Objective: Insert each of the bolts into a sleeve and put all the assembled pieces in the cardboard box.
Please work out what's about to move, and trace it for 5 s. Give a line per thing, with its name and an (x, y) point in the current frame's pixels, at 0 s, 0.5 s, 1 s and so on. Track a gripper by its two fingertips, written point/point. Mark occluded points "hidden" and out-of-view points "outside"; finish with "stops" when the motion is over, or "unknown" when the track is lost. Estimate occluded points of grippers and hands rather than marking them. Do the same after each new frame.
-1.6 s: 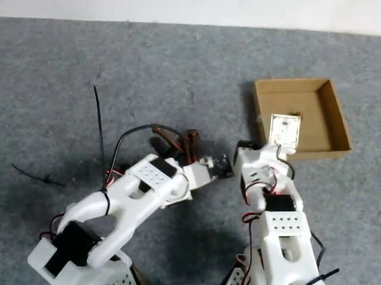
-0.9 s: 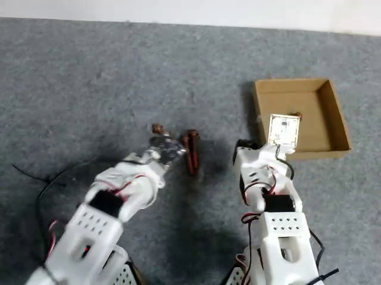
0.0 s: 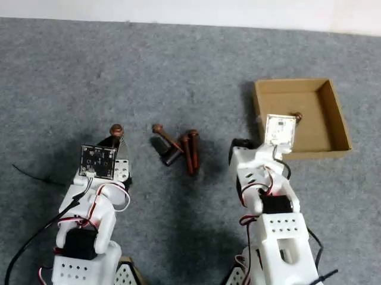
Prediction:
copper bolt: (117, 136) (129, 129) (141, 122) (183, 139) (197, 149) (195, 146) (192, 141) (191, 140) (190, 138) (186, 135) (182, 133)
black sleeve: (240, 145) (218, 151) (196, 158) (192, 159) (192, 159) hidden hidden hidden hidden (191, 159) (189, 159)
left gripper: (113, 135)/(121, 136) (124, 127)/(134, 129) (135, 119)/(146, 122) (175, 134)/(188, 141) (191, 145)/(203, 151) (190, 142)/(202, 148) (186, 137)/(198, 142) (185, 135)/(197, 140) (183, 135)/(196, 139) (178, 132)/(191, 135) (173, 129)/(186, 132)
right gripper: (234, 141)/(246, 141) (211, 147)/(223, 143) (188, 154)/(200, 146) (183, 156)/(196, 147) stops

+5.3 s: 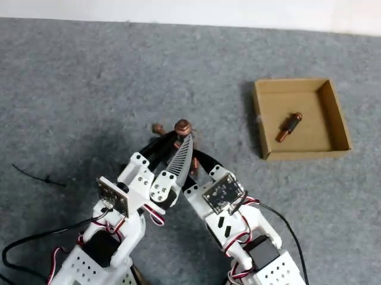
copper bolt: (185, 134) (186, 140) (187, 147) (190, 154) (192, 158) (196, 157) (210, 148) (236, 140) (265, 112) hidden hidden
black sleeve: hidden hidden hidden (191, 159) (192, 159) (195, 157) (210, 148) (236, 140) (265, 111) hidden hidden
left gripper: (177, 131)/(190, 134) (179, 137)/(191, 140) (178, 140)/(195, 146) (176, 141)/(203, 153) (166, 137)/(198, 149) (151, 130)/(181, 138) (136, 124)/(147, 128) (125, 125)/(128, 126) stops
right gripper: (177, 159)/(190, 149) (178, 159)/(191, 150) (180, 158)/(193, 149) (182, 157)/(195, 147) (183, 156)/(196, 147) (186, 153)/(199, 145) (202, 143)/(216, 136) (228, 134)/(243, 130) (258, 109)/(273, 107) (273, 119)/(286, 122) (272, 123)/(288, 127)

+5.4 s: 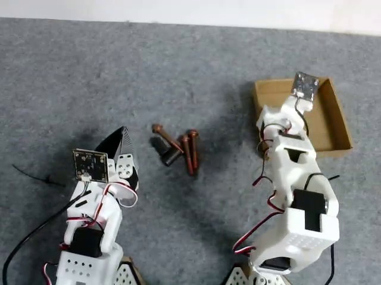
left gripper: (123, 126)/(126, 127) (117, 125)/(120, 126) (92, 123)/(96, 124) (91, 123)/(94, 124) stops
right gripper: (269, 123)/(289, 126) (230, 118)/(253, 119) (168, 156)/(189, 145) (163, 157)/(184, 149) (162, 158)/(183, 152) (165, 158)/(185, 152) (169, 156)/(189, 152) (174, 155)/(193, 152) (180, 154)/(198, 153) (179, 154)/(198, 152) (180, 150)/(199, 150)

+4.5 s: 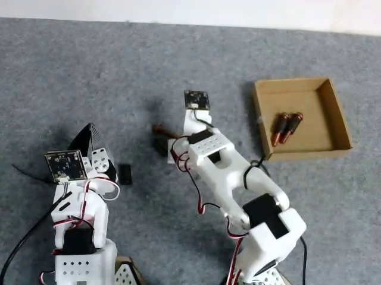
copper bolt: hidden hidden hidden (211, 154) (218, 154) (224, 156) (226, 156) (227, 157) (227, 157) (229, 158) (230, 159)
copper bolt: hidden hidden hidden hidden hidden (231, 155) (233, 156) (235, 157) (236, 157) (238, 159) (240, 160)
right gripper: (179, 154)/(198, 152) (180, 150)/(199, 150) (182, 147)/(201, 148) (191, 146)/(210, 151) (198, 144)/(216, 150) (203, 144)/(221, 151) (206, 142)/(223, 152) (207, 140)/(224, 152) (209, 139)/(224, 151) (214, 138)/(227, 152) (215, 138)/(226, 150)

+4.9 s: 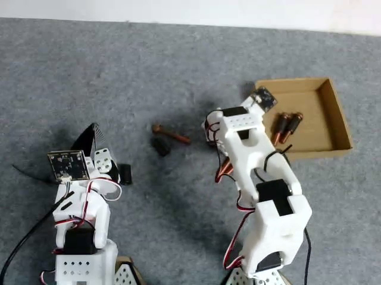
black sleeve: (218, 144) (219, 145) (219, 145) hidden (239, 131) (256, 142) (286, 151) (288, 153) (286, 152) stops
left gripper: (93, 123)/(96, 123) (93, 123)/(96, 123) (93, 123)/(96, 123) (93, 123)/(96, 123) (93, 123)/(96, 123) (93, 123)/(96, 123) (113, 125)/(116, 126) (132, 131)/(135, 132) (154, 135)/(158, 135) (167, 138)/(172, 138) (165, 139)/(173, 138)
right gripper: (215, 138)/(226, 150) (216, 139)/(225, 150) (216, 140)/(226, 148) (228, 128)/(239, 134) (231, 127)/(243, 130) (250, 139)/(262, 138) (280, 146)/(292, 146) (282, 148)/(295, 148) (279, 147)/(293, 147) stops

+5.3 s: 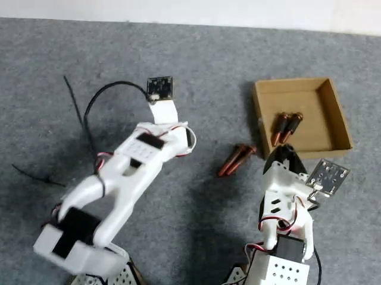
copper bolt: hidden hidden hidden hidden (173, 131) (170, 135) (167, 137) (164, 140) (158, 141) (150, 136) (148, 130)
black sleeve: (285, 152) (285, 152) (285, 152) (285, 152) (285, 152) (285, 152) (285, 152) (285, 152) (285, 152) (279, 147) (271, 139)
left gripper: (163, 138)/(175, 136) (161, 140)/(178, 134) (160, 138)/(177, 130) (159, 137)/(175, 127) (157, 134)/(171, 123) (156, 135)/(168, 125) (153, 135)/(163, 127) (156, 136)/(163, 130) (148, 133)/(156, 128) (138, 127)/(146, 122) (135, 121)/(145, 115)
right gripper: (278, 147)/(291, 147) (278, 147)/(291, 147) (278, 147)/(291, 147) (278, 147)/(291, 147) (278, 147)/(291, 147) (278, 147)/(291, 147) (278, 147)/(291, 147) (278, 147)/(291, 147) (278, 147)/(291, 147) (273, 142)/(286, 142) (264, 135)/(277, 135)

